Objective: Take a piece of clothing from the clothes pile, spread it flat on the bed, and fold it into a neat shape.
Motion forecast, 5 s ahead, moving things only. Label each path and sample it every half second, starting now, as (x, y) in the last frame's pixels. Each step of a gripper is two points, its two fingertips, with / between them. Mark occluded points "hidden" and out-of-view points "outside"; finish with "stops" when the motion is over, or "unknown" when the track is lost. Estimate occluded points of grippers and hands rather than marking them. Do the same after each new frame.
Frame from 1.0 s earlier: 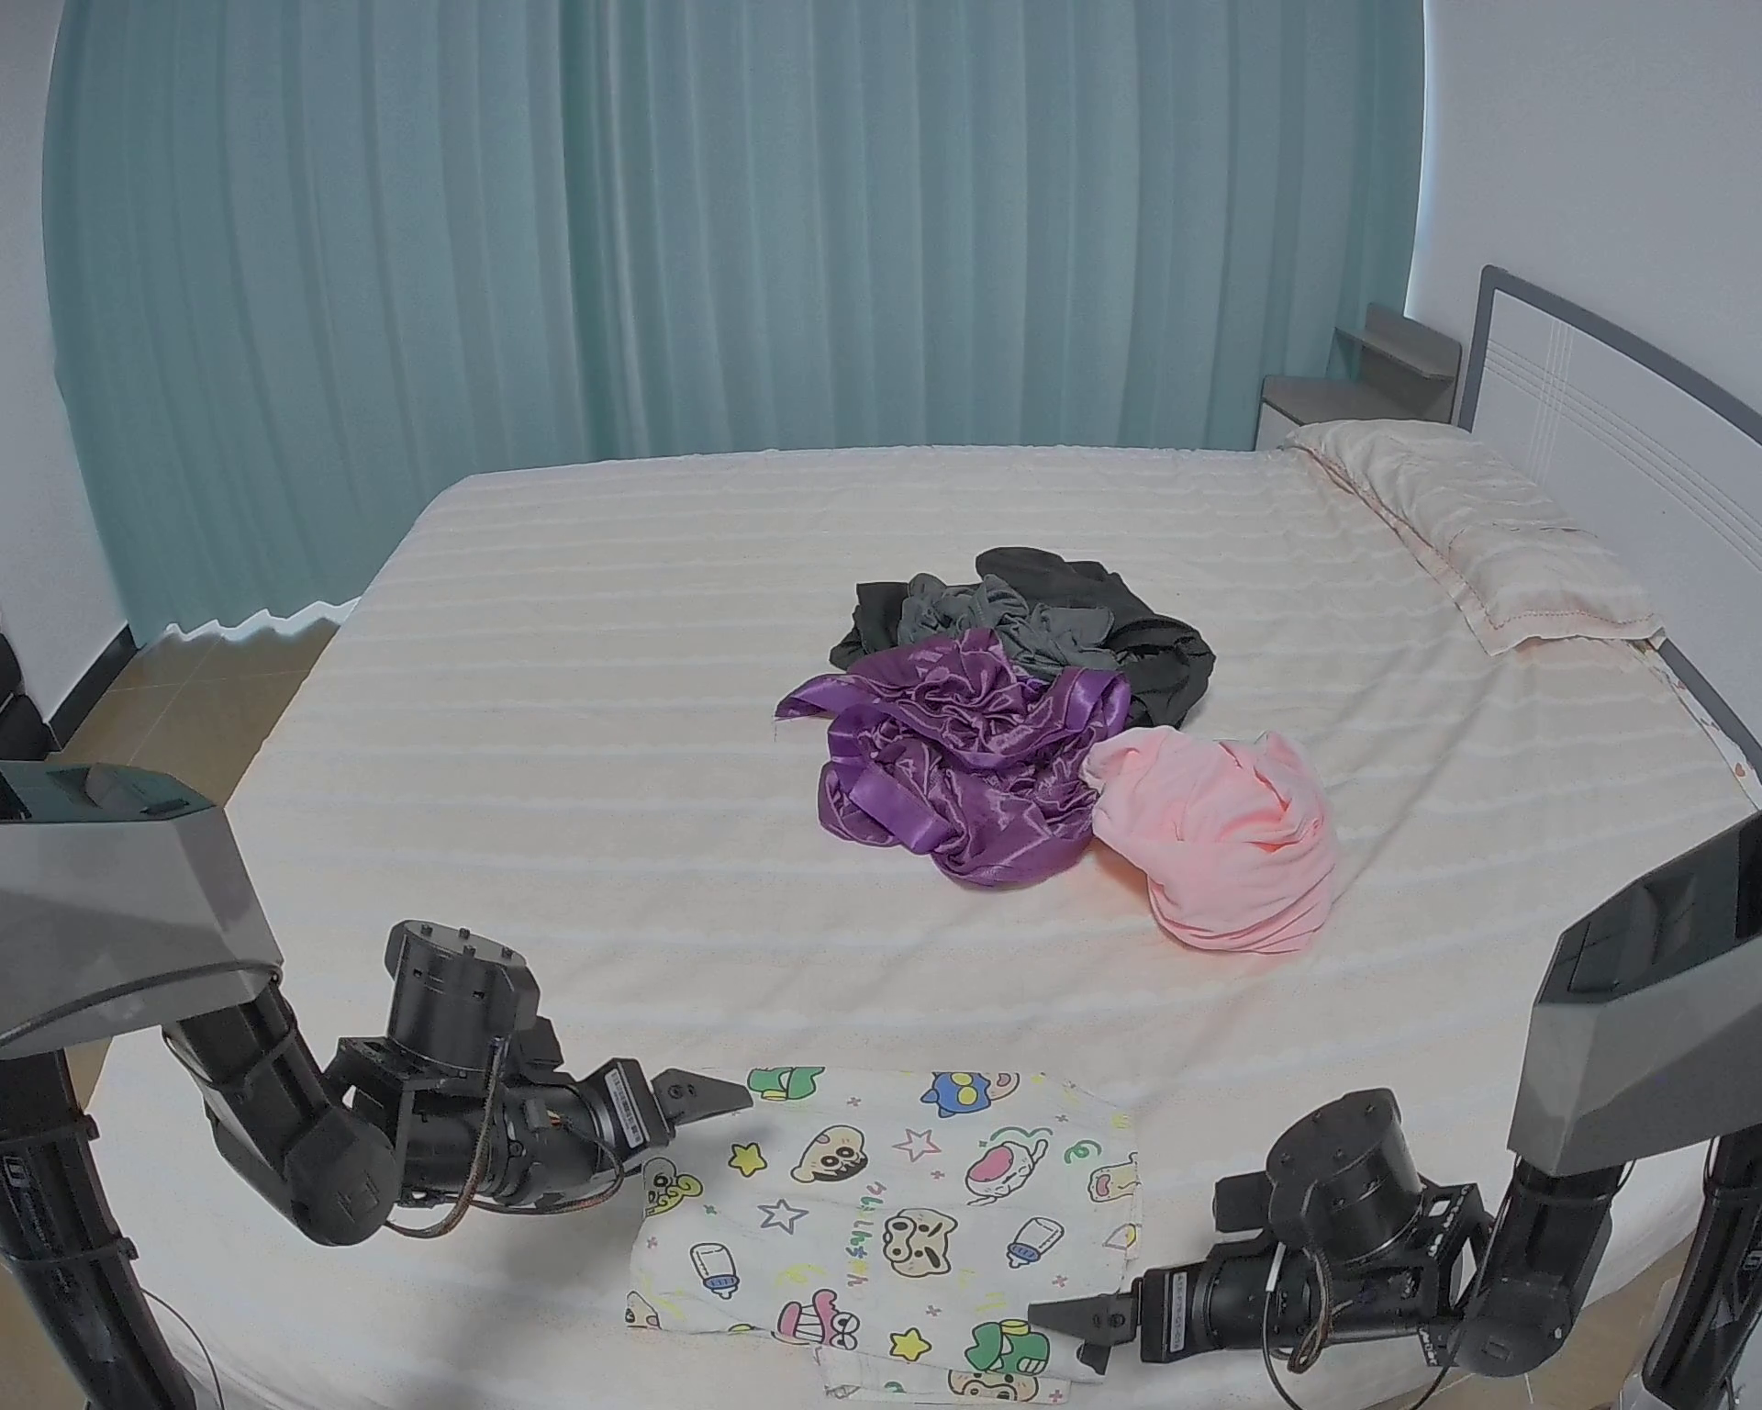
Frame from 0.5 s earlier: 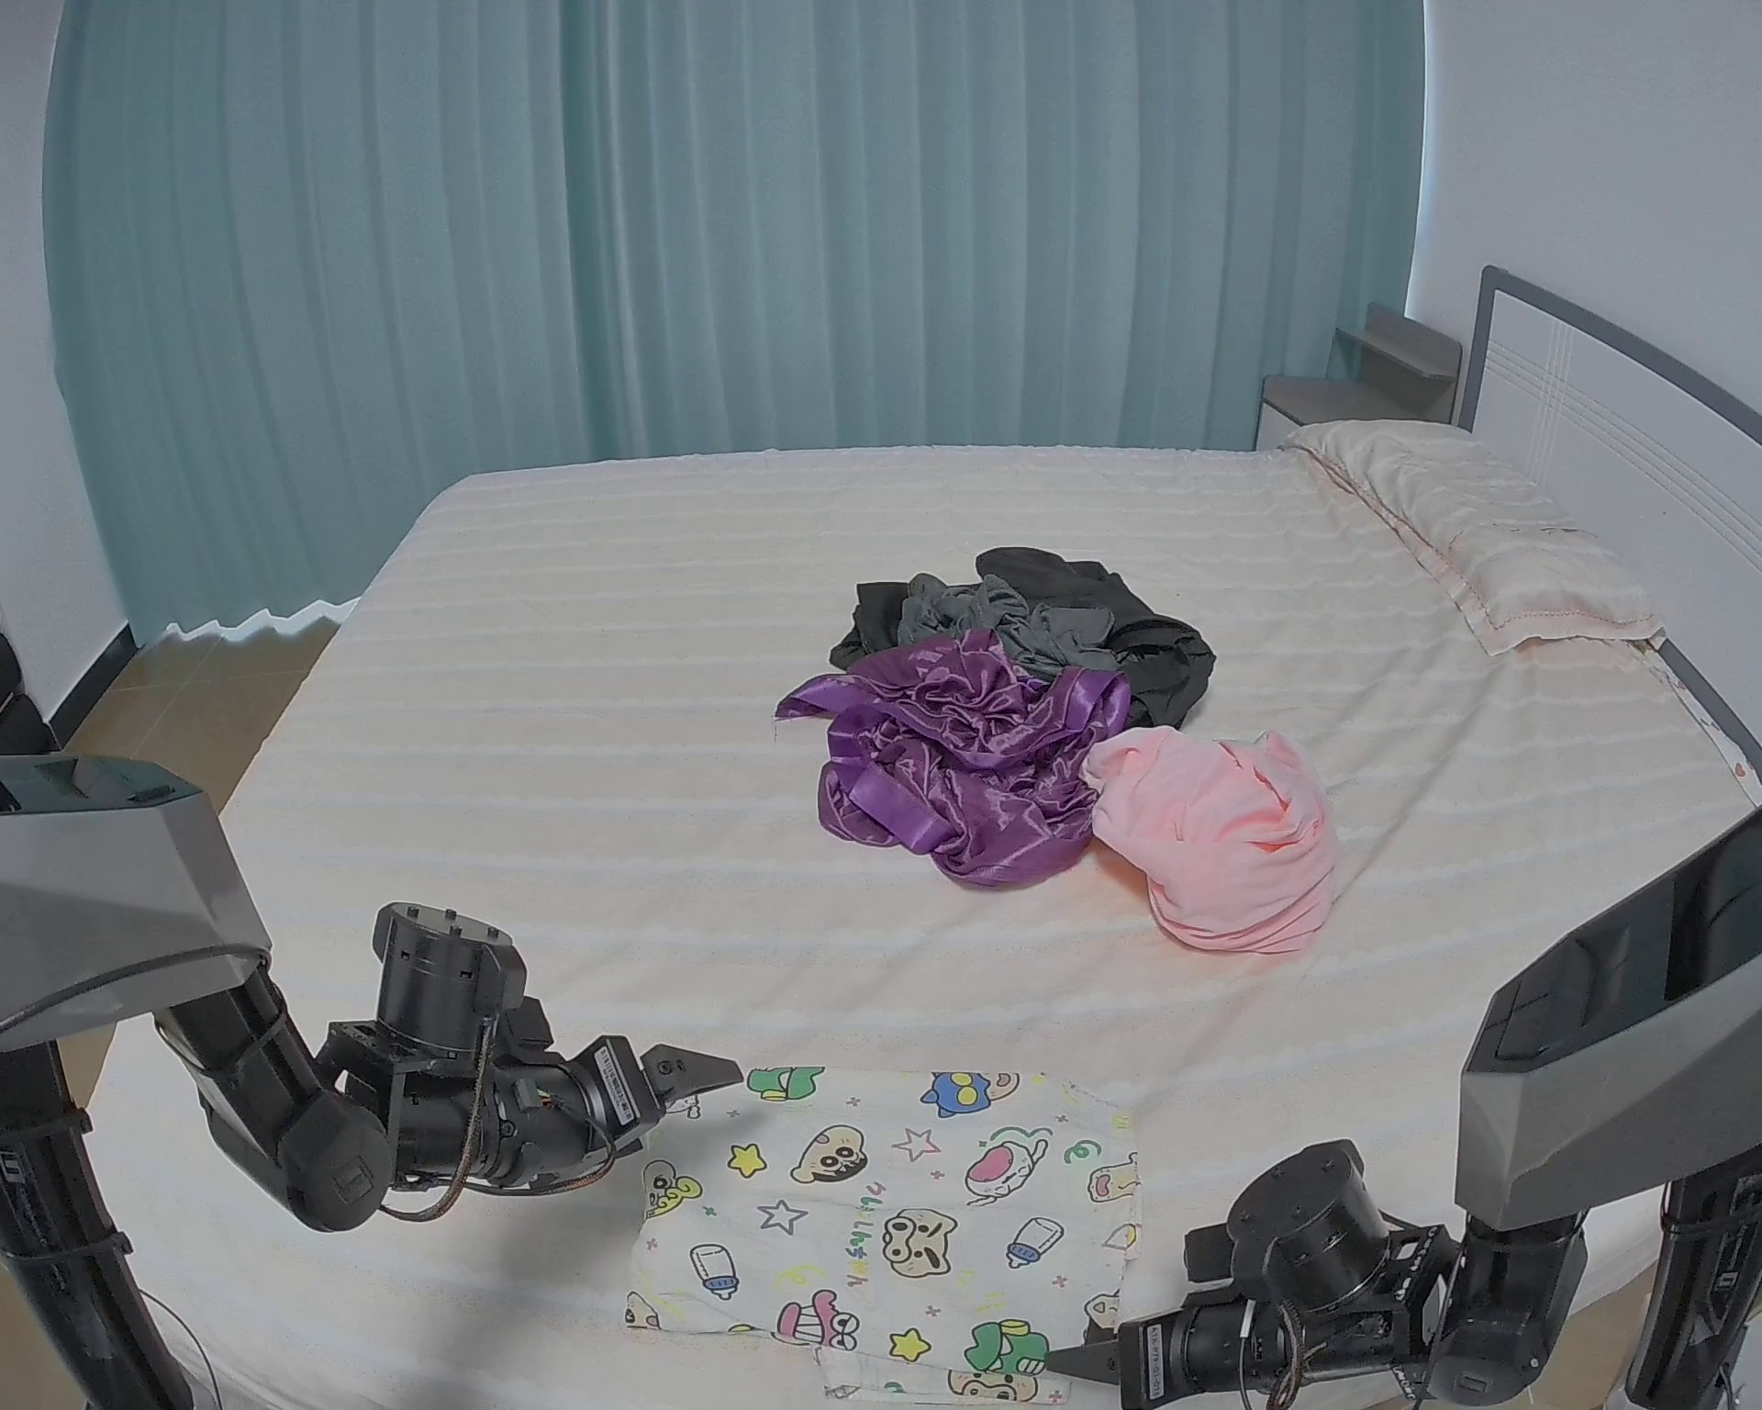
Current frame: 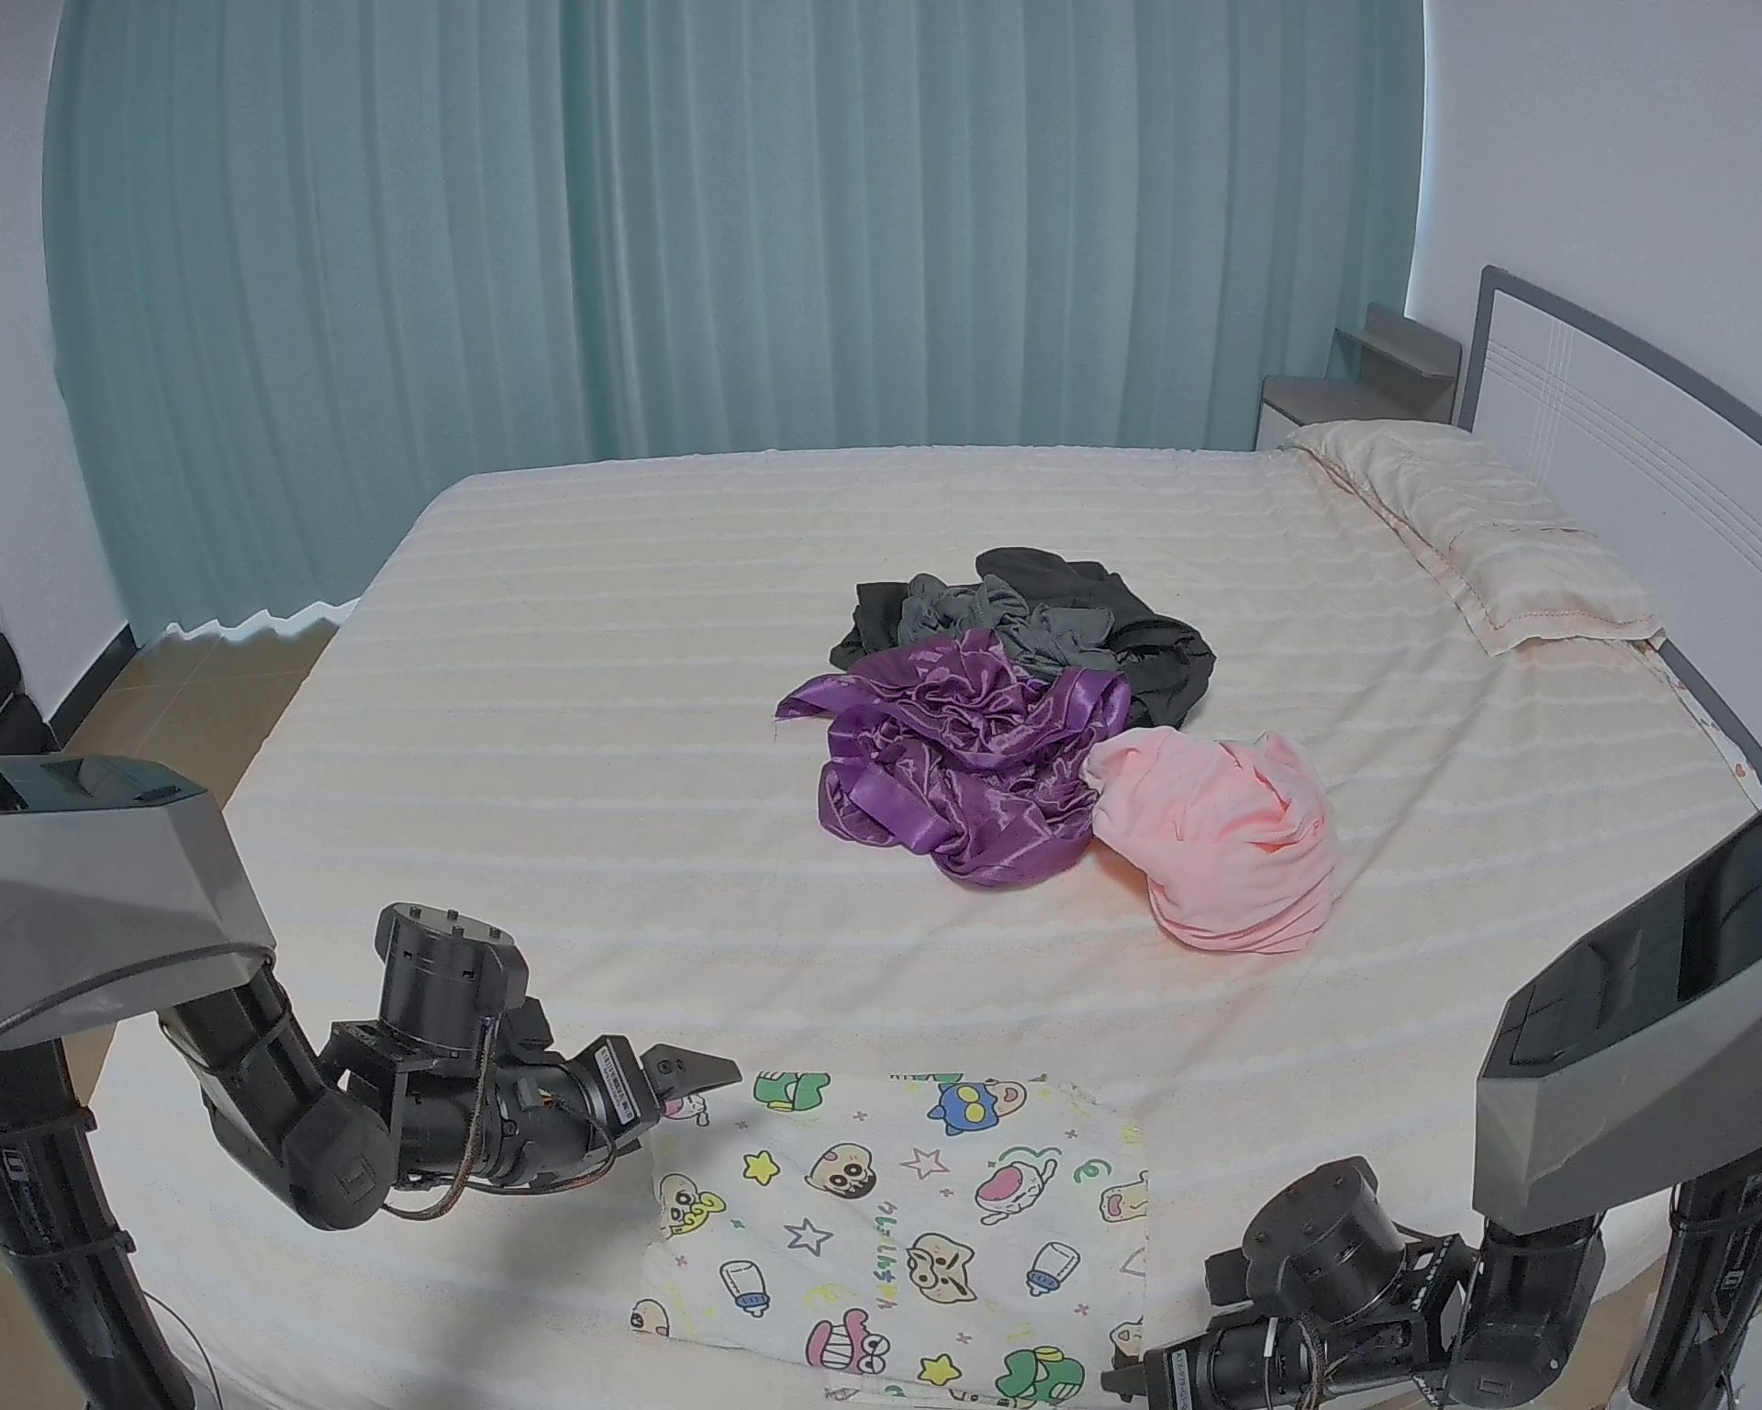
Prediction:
robot's left gripper: (637, 1143)/(733, 1078) (686, 1122)/(780, 1036) (690, 1212)/(810, 1157) (689, 1181)/(809, 1121) (663, 1141)/(773, 1071) (661, 1141)/(771, 1070) (639, 1103)/(743, 1026) (436, 943)/(545, 849) (101, 944)/(193, 866) outside outside/(51, 1143)
robot's right gripper: (1112, 1379)/(1118, 1377) (1060, 1366)/(1175, 1328) (1080, 1171)/(1187, 1174) (1047, 1101)/(1150, 1127) (1094, 1090)/(1102, 1093) (1126, 1037)/(1130, 1039) (1130, 977)/(1212, 1037) (1333, 857)/(1422, 895) (1560, 992)/(1633, 985) (1645, 1162)/(1734, 1101) (1650, 1193)/(1752, 1119)

